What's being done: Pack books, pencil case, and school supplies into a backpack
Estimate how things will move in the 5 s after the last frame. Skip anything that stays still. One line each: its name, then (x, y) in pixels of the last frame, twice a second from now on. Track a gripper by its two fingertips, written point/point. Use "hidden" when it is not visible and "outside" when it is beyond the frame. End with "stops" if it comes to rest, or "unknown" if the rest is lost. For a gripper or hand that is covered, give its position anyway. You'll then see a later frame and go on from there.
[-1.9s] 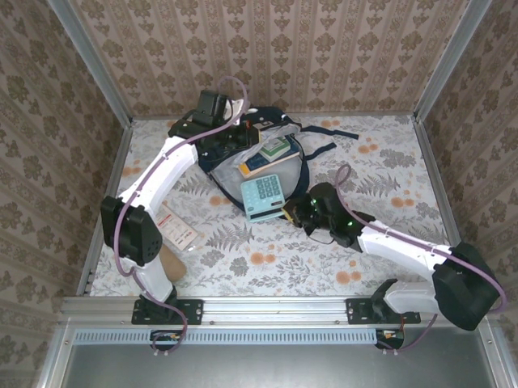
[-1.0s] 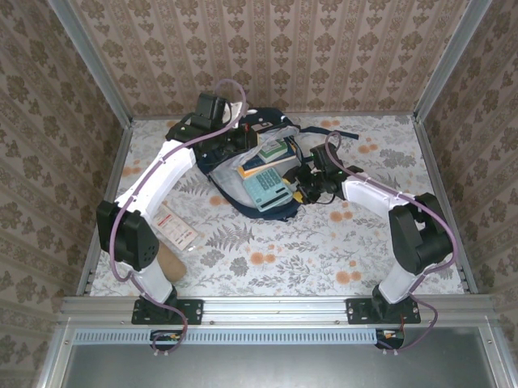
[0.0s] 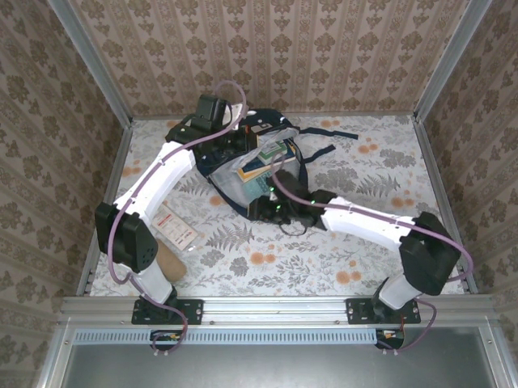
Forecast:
white stationery packet with red print: (175, 227) (173, 227) (173, 226) (219, 238) (252, 245) (265, 247) (264, 247) (263, 242) (264, 217) (261, 184) (254, 167)
right gripper: (248, 208)/(252, 215) (195, 238)/(198, 247) (180, 234)/(181, 239) (236, 243)/(237, 248) (274, 244)/(275, 250) (289, 243)/(291, 251) (286, 245)/(288, 252) (286, 241)/(287, 246) (287, 212)/(288, 217) (282, 183)/(283, 188) (269, 170)/(271, 174)

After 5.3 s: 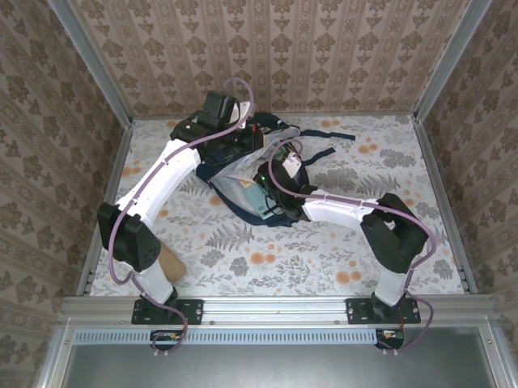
teal calculator: (267, 197) (270, 191) (272, 191) (274, 191) (277, 191) (275, 193) (273, 194) (271, 197) stops
white stationery packet with red print: (245, 171) (240, 189) (241, 192) (243, 195) (245, 197) (243, 195) stops
tan pencil case: (167, 259) (167, 259) (167, 259) (167, 259) (167, 259) (167, 259) (167, 259) (167, 259) (167, 259) (165, 258) (189, 250)
right gripper: (255, 175)/(257, 179) (242, 198)/(244, 202) (246, 204)/(248, 208) (250, 210)/(251, 214) (253, 216)/(255, 221) (253, 210)/(255, 216) (252, 203)/(254, 210) (243, 204)/(246, 212) (195, 244)/(201, 254) (165, 265)/(178, 269) (187, 263)/(200, 262)

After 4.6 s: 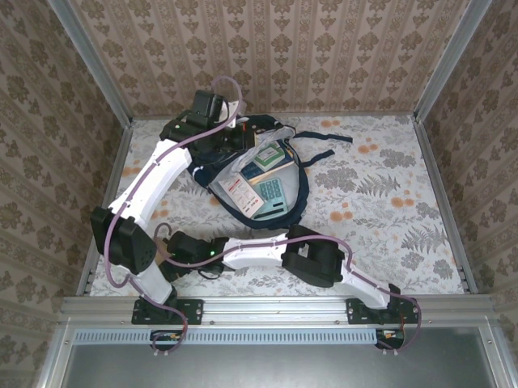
navy backpack: (250, 171) (250, 171) (249, 172) (249, 172) (249, 173) (249, 174) (249, 174) (249, 174) (263, 184) (269, 189) (269, 187)
teal calculator: (269, 199) (268, 200) (267, 200) (267, 201) (268, 201) (269, 202) (269, 202) (267, 202) (284, 214) (289, 222) (287, 223)
white stationery packet with red print: (241, 195) (240, 196) (240, 196) (240, 197) (241, 198) (242, 199) (242, 199) (242, 199) (258, 211) (264, 218) (263, 220)
tan pencil case: (165, 258) (195, 248) (223, 236) (243, 217) (262, 204) (282, 191) (287, 187) (289, 185) (306, 200) (312, 209) (312, 209)
blue and yellow book: (264, 163) (263, 165) (262, 166) (262, 166) (262, 166) (262, 166) (262, 167) (262, 167) (279, 179) (287, 185) hidden
small green and white box: (269, 157) (268, 158) (268, 158) (268, 158) (268, 159) (268, 159) (268, 159) (268, 159) (284, 171) (294, 177) hidden
left gripper: (256, 137)/(256, 141) (255, 139)/(255, 143) (255, 140)/(255, 144) (254, 140)/(254, 144) (256, 142)/(256, 146) (257, 144)/(257, 148) (258, 145)/(258, 149) (258, 145)/(258, 149) (270, 144)/(270, 148) (275, 144)/(273, 151) (227, 119)/(224, 126)
right gripper: (161, 268)/(175, 271) (193, 261)/(207, 260) (222, 253)/(236, 248) (239, 237)/(254, 233) (254, 216)/(270, 216) (268, 196)/(286, 200) (289, 192)/(298, 198) (294, 194)/(298, 200) (316, 211)/(320, 216) (313, 208)/(319, 214) (285, 183)/(290, 191)

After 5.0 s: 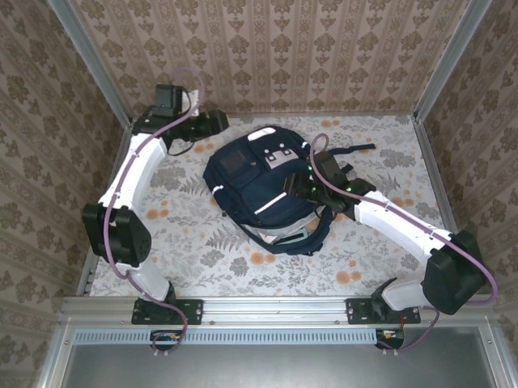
left gripper: (227, 119)/(224, 126) (202, 118)/(200, 124) (202, 121)/(200, 127) (202, 124)/(199, 129) (203, 150)/(201, 157) (204, 177)/(202, 184) (204, 189)/(202, 195) (206, 192)/(204, 199) (208, 194)/(206, 200) (229, 210)/(226, 218) (257, 237)/(252, 241)
right gripper: (285, 183)/(290, 191) (282, 172)/(288, 181) (289, 174)/(294, 183) (295, 176)/(300, 185) (291, 179)/(297, 187) (287, 181)/(293, 190) (289, 183)/(294, 191) (295, 186)/(300, 194) (303, 190)/(308, 198) (303, 201)/(307, 207) (293, 174)/(296, 178)

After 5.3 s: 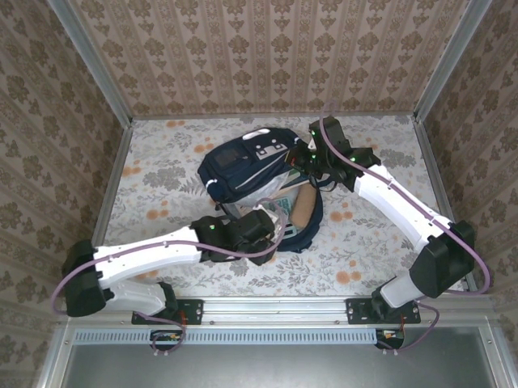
navy backpack: (263, 186) (262, 186) (262, 186) (262, 186) (264, 186) (270, 186) (279, 183) stops
teal calculator: (278, 218) (275, 219) (274, 220) (274, 220) (278, 221) (291, 220) (310, 210) hidden (319, 205) hidden hidden
white stationery packet with red print: (254, 215) (250, 215) (249, 216) (249, 217) (253, 220) (266, 221) (286, 219) hidden hidden hidden hidden
tan pencil case: (303, 206) (301, 207) (301, 207) (301, 208) (304, 209) (310, 206) hidden (331, 188) stops
left gripper: (274, 253)/(268, 255) (281, 229)/(274, 231) (291, 224)/(286, 227) (248, 214)/(244, 221) (216, 206)/(214, 214) (220, 201)/(219, 208) (233, 198)/(231, 205) (234, 194)/(226, 205) (222, 191)/(209, 207) (214, 192)/(201, 209) (213, 195)/(201, 213)
right gripper: (287, 157)/(290, 161) (286, 158)/(289, 162) (288, 163)/(291, 167) (296, 187)/(299, 191) (305, 202)/(309, 206) (321, 198)/(324, 202) (325, 183)/(329, 189) (299, 210)/(302, 217) (245, 229)/(250, 235) (214, 225)/(220, 230) (210, 223)/(216, 228)

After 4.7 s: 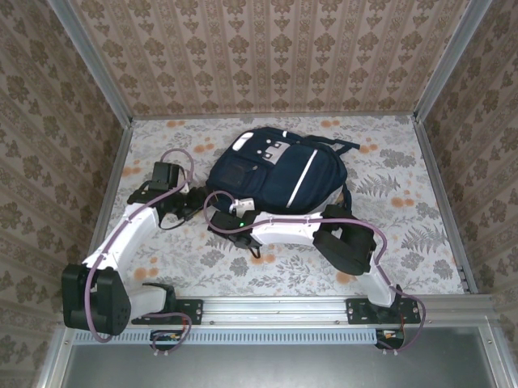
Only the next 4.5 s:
navy backpack: (279, 182) (279, 181) (278, 181) (279, 181) (278, 181) (263, 180) (251, 179) (247, 180) (244, 183) (241, 187)
tan pencil case: (331, 188) (331, 188) (331, 188) (331, 188) (329, 188) (315, 192) (301, 196) (296, 199) hidden hidden
left gripper: (213, 192)/(200, 210) (213, 196)/(201, 215) (214, 200)/(202, 219) (227, 207)/(219, 221) (224, 210)/(222, 216) (213, 199)/(206, 209) (211, 196)/(200, 210) (231, 221)/(219, 237) (219, 219)/(210, 232) (206, 218)/(200, 226)
right gripper: (209, 224)/(215, 229) (211, 223)/(217, 228) (214, 222)/(219, 226) (224, 221)/(227, 224) (228, 220)/(231, 223) (248, 228)/(251, 231) (262, 234)/(265, 237) (254, 235)/(257, 239) (263, 232)/(265, 236) (271, 229)/(273, 234)

